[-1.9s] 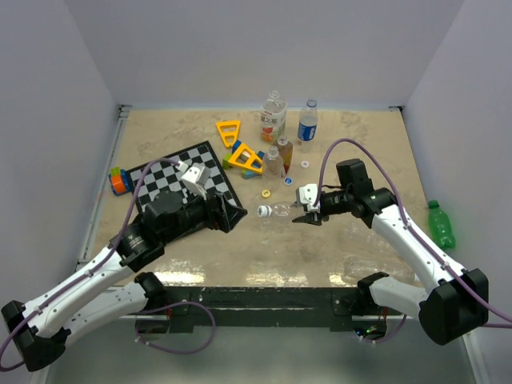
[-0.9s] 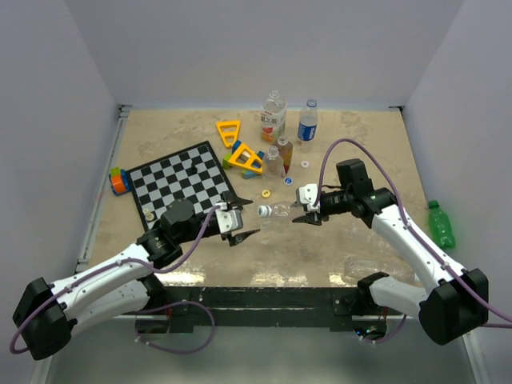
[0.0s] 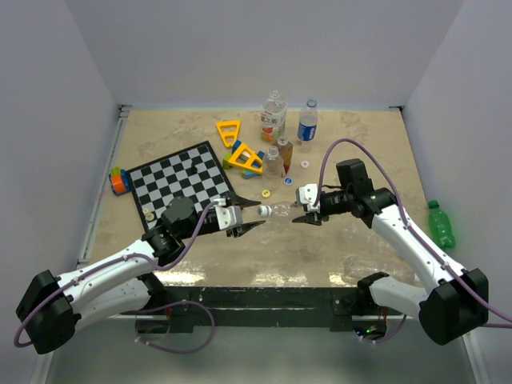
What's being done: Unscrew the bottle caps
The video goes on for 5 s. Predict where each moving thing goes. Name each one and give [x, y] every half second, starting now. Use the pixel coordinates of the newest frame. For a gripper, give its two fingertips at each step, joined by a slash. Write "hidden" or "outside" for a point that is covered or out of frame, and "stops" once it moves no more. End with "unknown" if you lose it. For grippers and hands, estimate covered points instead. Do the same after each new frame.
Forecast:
clear plastic bottle: [290, 210] [290, 209] [292, 206] [292, 205] [292, 206] [290, 206] [289, 205] [287, 206] [305, 193] [334, 169] [364, 149]
white bottle cap: [263, 211] [264, 210] [266, 206] [266, 205] [266, 206] [263, 205] [260, 203] [254, 199] [251, 204] hidden hidden
robot's left gripper: [261, 203]/[265, 220] [262, 207]/[265, 217] [260, 202]/[266, 203] [260, 205]/[266, 201] [261, 208]/[265, 203] [257, 207]/[262, 203] [254, 204]/[259, 199] [250, 200]/[255, 195] [245, 202]/[251, 203] [270, 214]/[276, 218] [311, 198]/[318, 202]
robot's right gripper: [293, 219]/[291, 207] [293, 220]/[291, 208] [293, 215]/[292, 203] [294, 215]/[293, 203] [294, 217]/[292, 204] [292, 215]/[291, 203] [291, 211]/[291, 198] [295, 211]/[295, 199] [306, 201]/[308, 188] [334, 169]/[341, 159] [360, 157]/[369, 150]

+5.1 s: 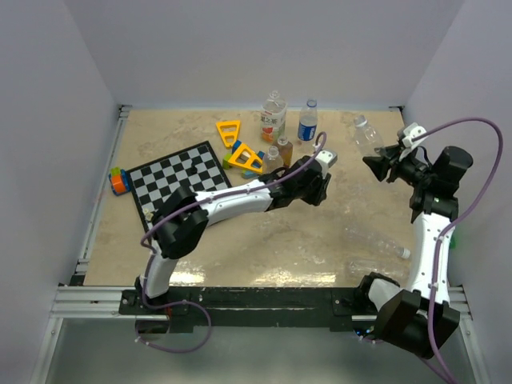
clear plastic bottle: [371, 144] [373, 145] [373, 147] [372, 148] [364, 154] [346, 168] [342, 169] [340, 168] [340, 166] [340, 161] [335, 169]
robot's left gripper: [318, 192]/[325, 196] [335, 180]/[342, 184] [331, 184]/[338, 188] [330, 178]/[342, 187] [297, 191]/[307, 205] [274, 216]/[285, 232] [283, 215]/[301, 235] [308, 198]/[329, 218] [331, 191]/[352, 210] [344, 193]/[360, 201] [321, 196]/[333, 206]
robot's right gripper: [365, 157]/[374, 149] [366, 159]/[375, 152] [366, 160]/[375, 153] [366, 161]/[375, 154] [359, 167]/[368, 159] [341, 182]/[346, 172] [338, 183]/[343, 173] [335, 184]/[339, 175] [334, 184]/[337, 177] [334, 177]/[338, 172] [331, 183]/[341, 164]

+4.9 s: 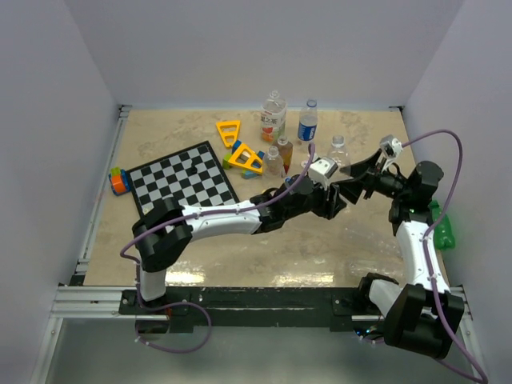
clear plastic bottle: [338, 162] [328, 182] [325, 187] [336, 170] [364, 142] [360, 142] [357, 141] stops
robot's left gripper: [332, 194]/[345, 203] [308, 208]/[317, 221] [305, 209]/[314, 222] [286, 207]/[300, 229] [234, 193]/[253, 217] [224, 192]/[245, 215] [224, 192]/[245, 215] [224, 192]/[245, 215] [224, 191]/[244, 214] stops
robot's right gripper: [331, 183]/[340, 169] [324, 190]/[332, 170] [321, 187]/[322, 181] [333, 168]/[337, 161] [364, 133]/[372, 128] [350, 132]/[358, 129] [347, 134]/[361, 129] [342, 137]/[362, 129] [342, 138]/[365, 128] [354, 146]/[378, 133] [357, 196]/[371, 171]

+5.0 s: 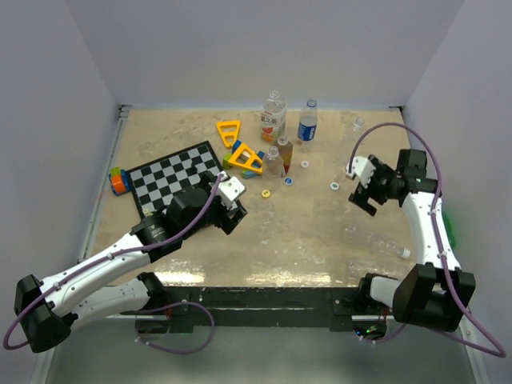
clear plastic bottle with white cap: [376, 241] [377, 242] [378, 243] [377, 243] [375, 242] [342, 230] [319, 233] stops
robot's left gripper: [221, 188]/[243, 211] [221, 188]/[243, 211] [221, 188]/[243, 211] [221, 188]/[243, 211] [221, 188]/[243, 211] [221, 188]/[243, 211] [219, 188]/[240, 211] [219, 188]/[241, 211] [247, 206]/[258, 234] [298, 213]/[296, 246] [321, 220]/[313, 248]
robot's right gripper: [357, 203]/[369, 177] [363, 239]/[364, 210] [360, 243]/[360, 217] [350, 242]/[352, 216] [345, 240]/[347, 223] [316, 229]/[315, 211] [289, 241]/[286, 219] [297, 236]/[296, 209] [319, 212]/[327, 184] [339, 178]/[357, 160] [341, 172]/[362, 155]

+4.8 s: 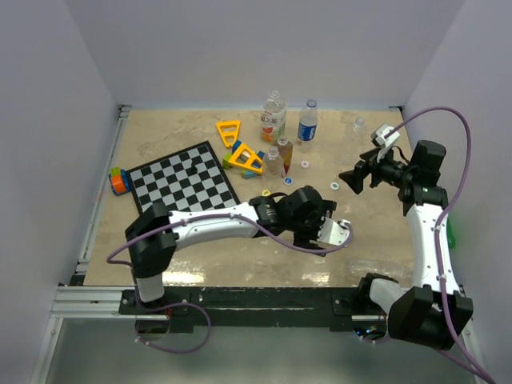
clear plastic bottle with white cap: [319, 231] [319, 231] [314, 231] [287, 229] [261, 228] [260, 226] [262, 222] [263, 222] [264, 222] [265, 222] [265, 227]
robot's left gripper: [323, 213]/[316, 243] [315, 219]/[309, 243] [309, 226]/[308, 233] [270, 227]/[271, 240] [250, 227]/[254, 240] [248, 226]/[252, 239] [251, 226]/[256, 239] [253, 226]/[257, 239] [253, 225]/[257, 238] [257, 225]/[259, 239] [259, 230]/[260, 244]
robot's right gripper: [340, 174]/[360, 156] [341, 173]/[362, 156] [342, 172]/[363, 156] [342, 177]/[362, 155] [315, 205]/[316, 177] [299, 216]/[300, 185] [294, 223]/[292, 194] [289, 223]/[286, 204] [290, 221]/[287, 211] [294, 221]/[290, 211] [296, 226]/[292, 216]

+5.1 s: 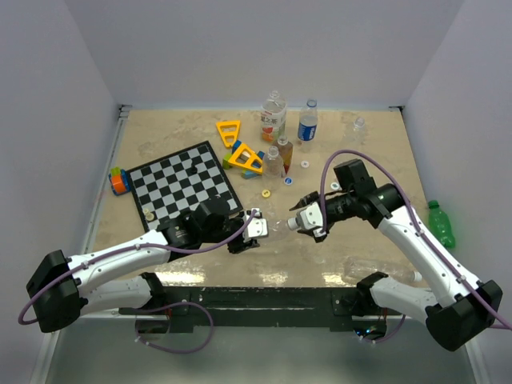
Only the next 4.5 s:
robot's left gripper: [258, 231]/[260, 245] [256, 233]/[258, 246] [253, 228]/[255, 241] [249, 223]/[253, 236] [248, 222]/[252, 235] [248, 222]/[252, 235] [253, 221]/[256, 235] [256, 223]/[258, 237] [253, 225]/[255, 239] [251, 224]/[254, 237]
robot's right gripper: [298, 230]/[290, 211] [306, 228]/[302, 200] [306, 215]/[305, 188] [301, 218]/[299, 192] [289, 221]/[286, 199] [283, 217]/[282, 211] [290, 218]/[286, 209] [293, 222]/[289, 213] [299, 227]/[291, 201] [312, 219]/[312, 190]

